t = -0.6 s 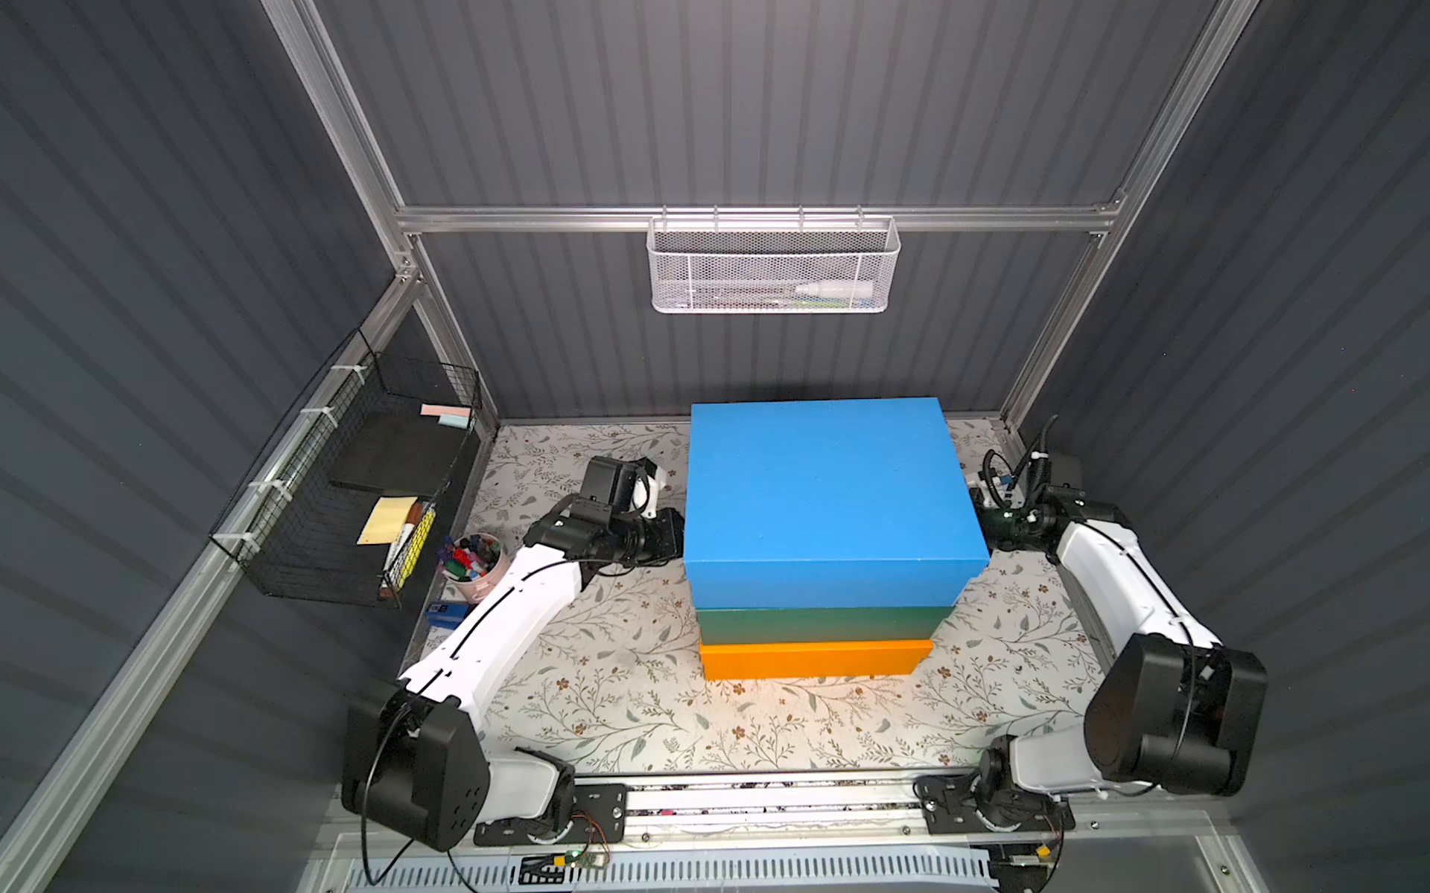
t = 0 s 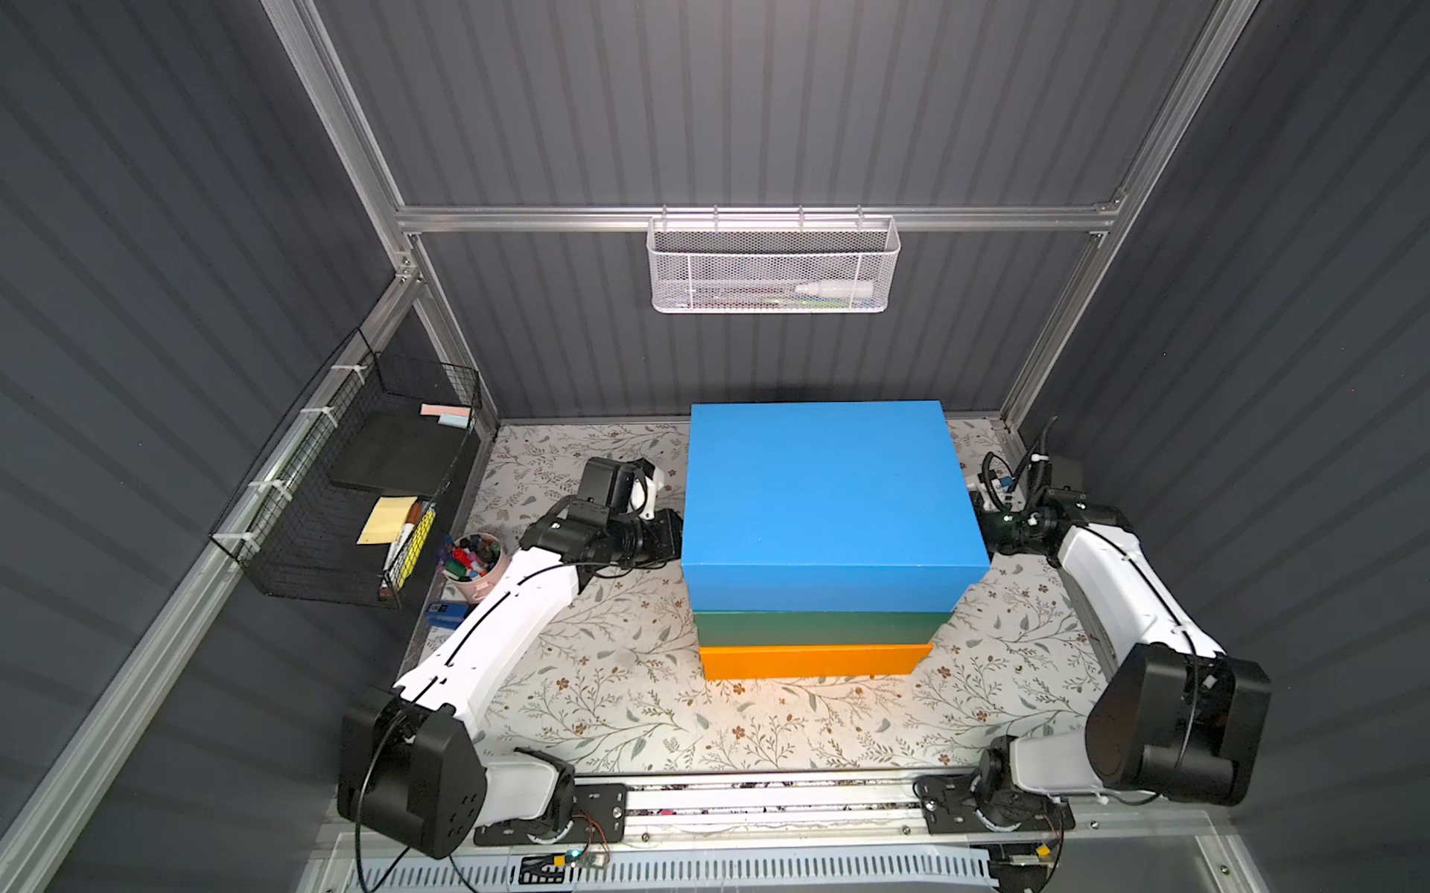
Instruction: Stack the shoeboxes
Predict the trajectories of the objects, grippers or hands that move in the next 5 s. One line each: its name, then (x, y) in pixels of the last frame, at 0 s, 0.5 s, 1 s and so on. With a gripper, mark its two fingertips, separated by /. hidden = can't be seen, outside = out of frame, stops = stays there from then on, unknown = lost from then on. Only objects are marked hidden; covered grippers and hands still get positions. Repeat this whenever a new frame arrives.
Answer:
right gripper: (954, 502)/(965, 545) (955, 504)/(967, 546) (956, 505)/(968, 548) (958, 505)/(969, 549) (957, 505)/(968, 549) (955, 495)/(969, 555) (958, 493)/(973, 562) (967, 505)/(975, 572) (974, 522)/(970, 583) (975, 538)/(963, 593) (972, 546)/(961, 598)

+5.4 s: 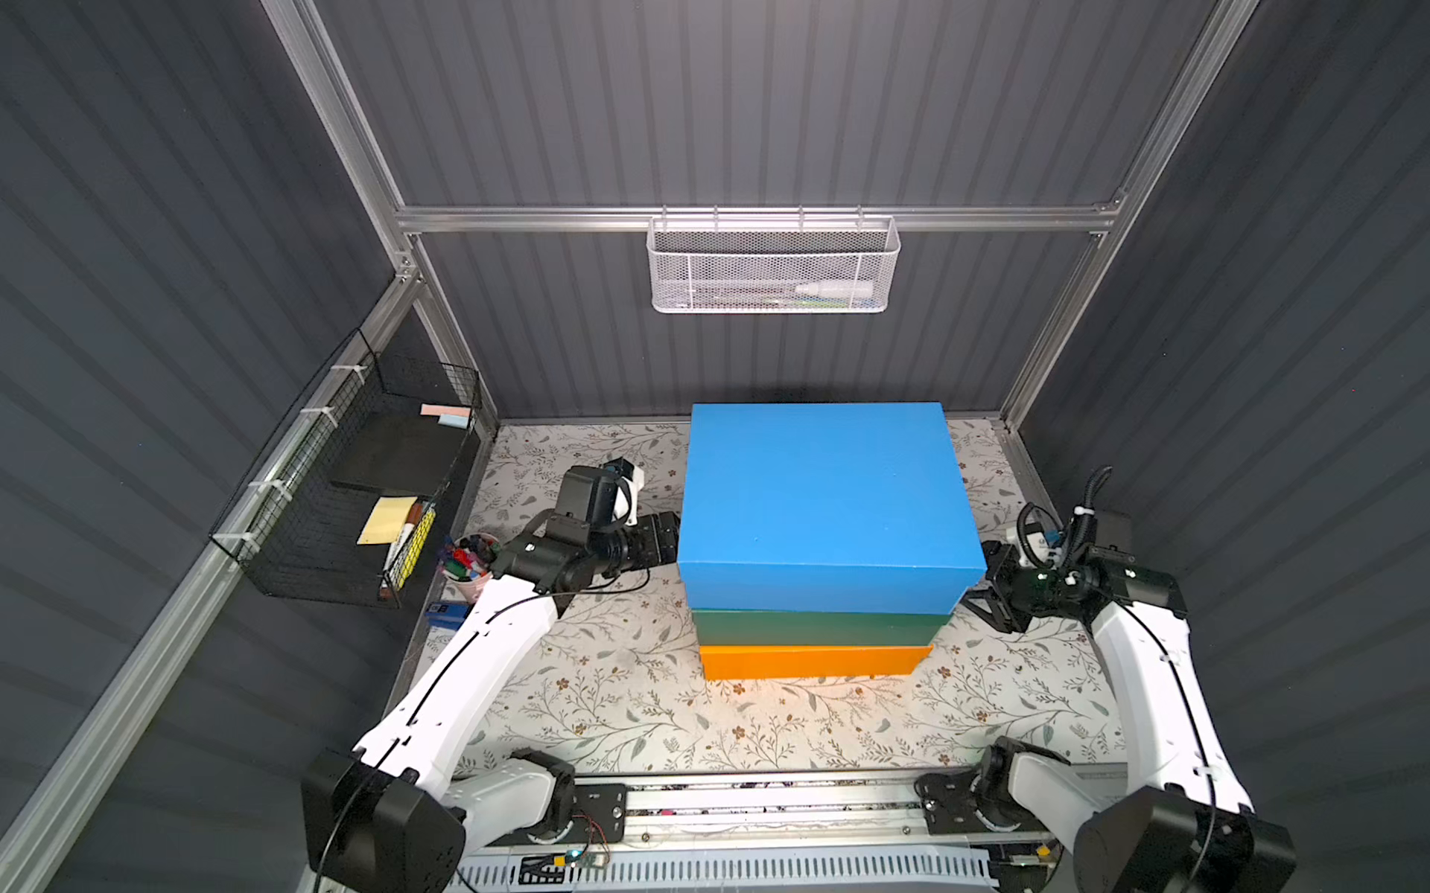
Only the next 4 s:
left gripper: (693, 520)/(693, 556) (668, 487)/(670, 520) (672, 469)/(669, 505) (680, 474)/(675, 509) (684, 478)/(680, 511) (678, 473)/(675, 507) (638, 459)/(643, 496) (566, 494)/(617, 497) (539, 515)/(614, 491)
right gripper: (972, 545)/(961, 598) (976, 529)/(999, 569) (966, 495)/(990, 533) (959, 472)/(976, 511) (959, 467)/(978, 508) (970, 476)/(997, 514) (990, 510)/(1006, 545) (993, 530)/(974, 580) (987, 517)/(968, 581)

